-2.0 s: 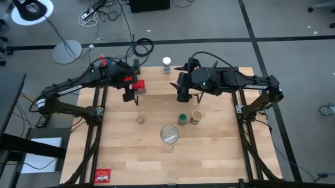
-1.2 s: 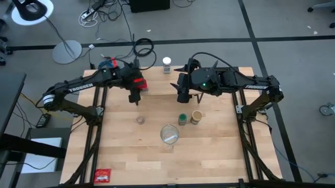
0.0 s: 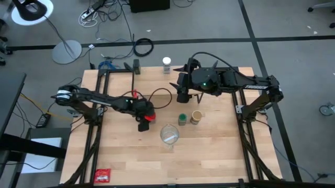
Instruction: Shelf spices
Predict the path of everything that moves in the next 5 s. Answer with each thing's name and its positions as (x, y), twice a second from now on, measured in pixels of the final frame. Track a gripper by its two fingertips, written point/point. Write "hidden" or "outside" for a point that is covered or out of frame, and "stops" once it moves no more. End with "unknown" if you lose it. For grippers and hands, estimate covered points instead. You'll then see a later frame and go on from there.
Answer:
robot's left gripper: (150, 115)/(151, 121) (154, 116)/(154, 122) (154, 111)/(155, 122) (154, 92)/(157, 104) (137, 64)/(146, 74) (133, 61)/(144, 67) (136, 62)/(146, 68) (135, 60)/(145, 64) (135, 61)/(145, 65) (138, 62)/(147, 66) (138, 63)/(147, 68)

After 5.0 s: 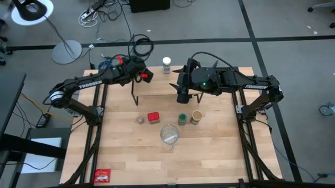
robot's left gripper: (138, 63)/(147, 68) (134, 60)/(145, 63) (133, 62)/(144, 64) (136, 66)/(146, 66) (137, 68)/(147, 69) (140, 66)/(145, 67) (140, 64)/(144, 66) (136, 83)/(138, 87) (142, 115)/(143, 119) (146, 130)/(146, 135) (144, 131)/(144, 135)
robot's right gripper: (170, 83)/(173, 72) (170, 83)/(173, 72) (170, 85)/(172, 73) (170, 86)/(172, 75) (169, 88)/(171, 77) (169, 88)/(171, 77) (168, 87)/(170, 76) (168, 86)/(170, 74) (167, 80)/(170, 69) (169, 70)/(172, 57) (166, 63)/(169, 50)

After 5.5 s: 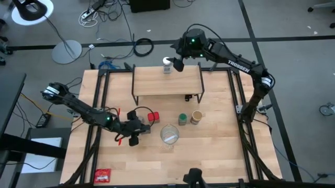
white-capped spice jar: (166, 65) (166, 65) (166, 65) (166, 65) (167, 65) (168, 67) (168, 67) (168, 67) (171, 72) (175, 79) (179, 87)
robot's left gripper: (145, 127)/(146, 131) (145, 126)/(146, 133) (150, 126)/(151, 133) (152, 123)/(153, 130) (152, 122)/(153, 130) (152, 122)/(153, 129) (151, 121)/(152, 129) (151, 121)/(152, 129) (151, 121)/(152, 128) (151, 118)/(152, 125) (150, 114)/(152, 121)
robot's right gripper: (167, 59)/(170, 47) (167, 59)/(170, 48) (163, 62)/(166, 52) (166, 62)/(169, 52) (165, 64)/(168, 54) (164, 65)/(166, 56) (165, 67)/(168, 58) (166, 67)/(169, 59) (166, 66)/(168, 60) (165, 68)/(166, 62) (171, 81)/(171, 75)

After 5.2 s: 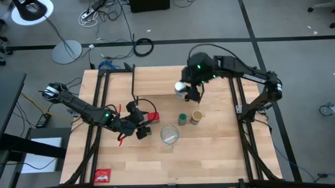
white-capped spice jar: (181, 90) (169, 103) (161, 112) (162, 114) (162, 115) (164, 116) (166, 119) stops
robot's left gripper: (149, 113)/(152, 119) (150, 111)/(153, 117) (148, 106)/(152, 113) (145, 105)/(149, 111) (145, 104)/(149, 111) (145, 104)/(149, 111) (145, 104)/(149, 111) (146, 101)/(150, 108) (125, 81)/(133, 86) (125, 85)/(127, 86) (127, 85)/(127, 85)
robot's right gripper: (179, 91)/(179, 84) (168, 107)/(168, 100) (161, 114)/(161, 107) (161, 114)/(162, 107) (162, 117)/(161, 110) (163, 118)/(162, 111) (165, 120)/(164, 112) (163, 115)/(162, 106) (182, 79)/(184, 74) (200, 76)/(200, 76) (200, 77)/(200, 77)

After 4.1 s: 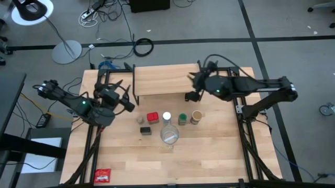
robot's left gripper: (123, 80)/(130, 84) (127, 87)/(128, 87) (126, 84)/(127, 84) (128, 83)/(128, 83) (126, 80)/(127, 80) (127, 83)/(131, 86) (131, 95)/(138, 99) (128, 92)/(135, 96) (128, 91)/(135, 95) (127, 89)/(134, 92) (128, 89)/(135, 92)
robot's right gripper: (188, 76)/(190, 74) (202, 77)/(202, 77) (197, 76)/(197, 76) (202, 69)/(202, 69) (210, 80)/(210, 80) (207, 89)/(209, 86) (203, 93)/(209, 86) (200, 92)/(206, 86) (200, 91)/(205, 87) (201, 88)/(205, 85) (196, 89)/(200, 87)

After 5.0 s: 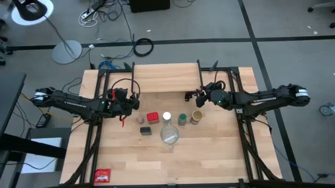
wooden shelf with black legs: (167, 79) (166, 79) (165, 78) (166, 78) (166, 76) (168, 71) (168, 67) (166, 66) (164, 66) (164, 67) (165, 69)
robot's left gripper: (128, 89)/(135, 92) (130, 89)/(133, 91) (132, 90)/(133, 90) (132, 89)/(133, 89) (132, 86)/(133, 86) (134, 82)/(134, 83) (130, 76)/(130, 76) (129, 76)/(130, 77) (127, 77)/(128, 77) (127, 79)/(128, 80) (128, 81)/(128, 81)
robot's right gripper: (196, 89)/(200, 87) (196, 88)/(197, 88) (196, 88)/(196, 88) (196, 88)/(196, 88) (196, 87)/(197, 86) (201, 81)/(201, 81) (202, 77)/(202, 77) (199, 77)/(199, 76) (196, 77)/(196, 76) stops

